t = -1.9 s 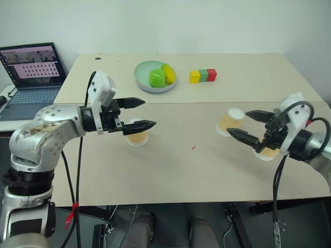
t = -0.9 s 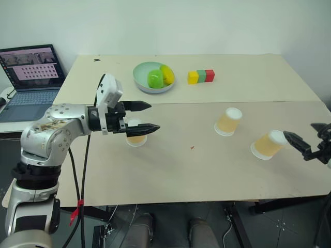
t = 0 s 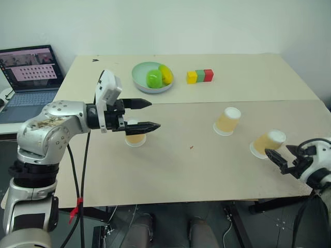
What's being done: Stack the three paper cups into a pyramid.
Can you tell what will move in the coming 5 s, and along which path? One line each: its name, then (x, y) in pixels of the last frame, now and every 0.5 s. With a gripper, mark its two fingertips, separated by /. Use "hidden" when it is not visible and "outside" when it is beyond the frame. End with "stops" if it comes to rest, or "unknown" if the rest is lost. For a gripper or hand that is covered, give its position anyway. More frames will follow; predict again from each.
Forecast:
yellow paper cup: (268, 145) (269, 143) (269, 141) (241, 99) (193, 120) (179, 131) (175, 133) stops
left gripper: (161, 125)/(152, 104) (161, 125)/(151, 104) (160, 126)/(151, 104) (162, 130)/(154, 108) (165, 132)/(156, 110) (164, 132)/(155, 110) (162, 132)/(153, 110) (165, 132)/(157, 109) (165, 129)/(156, 106) stops
right gripper: (265, 149)/(285, 146) (263, 142)/(283, 138) (263, 136)/(283, 130) (233, 97)/(253, 81) (185, 118)/(200, 105) (170, 129)/(183, 115) (166, 128)/(178, 113) (229, 144)/(245, 131) (233, 136)/(249, 123) (221, 121)/(237, 108) (218, 117)/(233, 105)

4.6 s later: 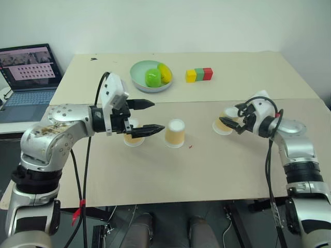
yellow paper cup: (228, 121) (225, 120) (215, 124) (203, 129) (194, 133) stops
left gripper: (165, 127)/(155, 104) (164, 128)/(154, 105) (166, 128)/(155, 105) (167, 128)/(157, 105) (168, 128)/(158, 105) (164, 130)/(153, 107) (159, 132)/(149, 109) (132, 129)/(120, 107) (118, 140)/(104, 122) (128, 146)/(112, 133) (141, 134)/(124, 122)
right gripper: (219, 118)/(235, 105) (217, 116)/(233, 105) (208, 120)/(222, 109) (196, 125)/(209, 114) (187, 129)/(199, 117) (204, 130)/(217, 116) (222, 130)/(234, 115) (228, 120)/(240, 104) (219, 115)/(230, 100) (220, 115)/(231, 100) (226, 114)/(238, 100)

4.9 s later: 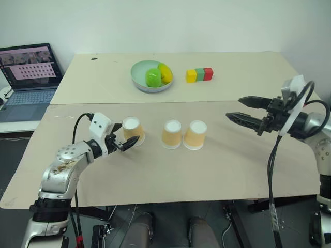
yellow paper cup: (134, 132) (134, 132) (134, 132) (156, 122) (177, 113) (189, 107) (187, 110) (184, 113) stops
left gripper: (140, 136)/(123, 125) (146, 126)/(130, 114) (144, 123)/(132, 116) (168, 114)/(157, 105) (192, 106)/(181, 94) (206, 102)/(196, 87) (204, 106)/(193, 89) (202, 110)/(190, 92) (203, 108)/(190, 90) (189, 75)/(173, 60) (153, 104)/(137, 88)
right gripper: (226, 114)/(238, 100) (226, 114)/(239, 100) (227, 114)/(240, 99) (227, 118)/(242, 104) (227, 121)/(243, 108) (228, 124)/(244, 111) (227, 125)/(242, 111) (225, 125)/(240, 112) (224, 123)/(239, 109) (224, 121)/(239, 107) (228, 128)/(241, 114)

